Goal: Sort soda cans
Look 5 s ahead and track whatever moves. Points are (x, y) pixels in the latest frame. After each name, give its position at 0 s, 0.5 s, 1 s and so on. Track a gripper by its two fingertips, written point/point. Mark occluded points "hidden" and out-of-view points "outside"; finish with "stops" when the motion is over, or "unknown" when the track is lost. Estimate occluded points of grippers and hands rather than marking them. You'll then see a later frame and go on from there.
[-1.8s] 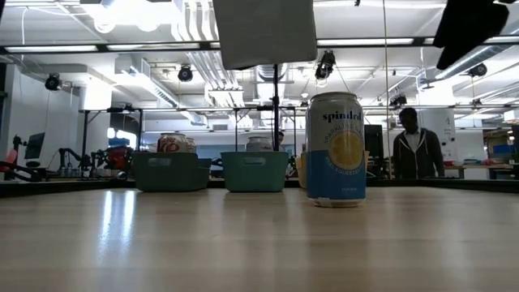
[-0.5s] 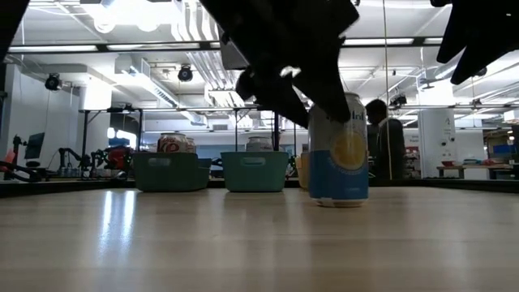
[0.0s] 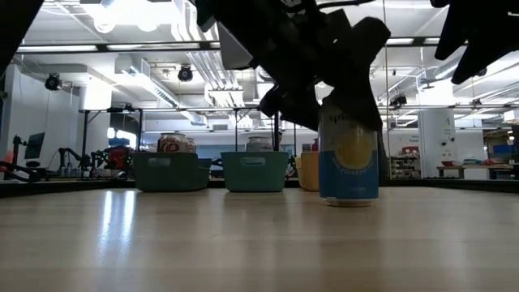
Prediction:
blue and white Spindrift can: (349, 150) (349, 150) (292, 80) (257, 99) (258, 138) (257, 154) (257, 161) stops
robot's left gripper: (339, 134)/(377, 127) (339, 141)/(373, 134) (286, 70)/(311, 66) (250, 99)/(271, 95) (249, 133)/(270, 131) (248, 149)/(271, 148) (244, 147)/(270, 147) (247, 105)/(273, 103) (254, 28)/(271, 14) (221, 2)/outside outside
robot's right gripper: (439, 58)/(454, 81) (439, 58)/(454, 81) (439, 57)/(458, 81) (422, 47)/(447, 78) (409, 37)/(437, 75) (408, 38)/(438, 76) (408, 38)/(439, 76) (411, 39)/(432, 75) (395, 30)/(392, 63) outside outside

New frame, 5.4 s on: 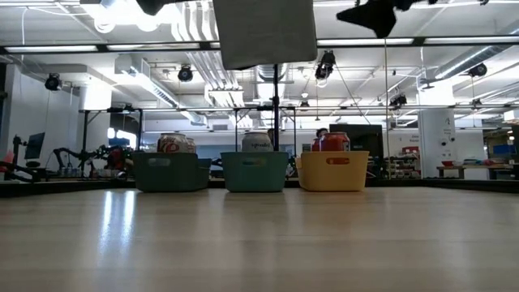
robot's left gripper: outside (193, 4)/outside (169, 33)/(158, 3) (155, 68)/(142, 43) (139, 90)/(125, 70) (135, 80)/(114, 59) (137, 88)/(117, 70) (138, 95)/(118, 79) (138, 100)/(119, 85) (138, 104)/(119, 90) (139, 108)/(119, 94)
robot's right gripper: outside/(336, 15) (389, 1)/(375, 31) (402, 26)/(390, 49) (415, 62)/(397, 77) (413, 62)/(396, 79) (412, 75)/(396, 94) stops

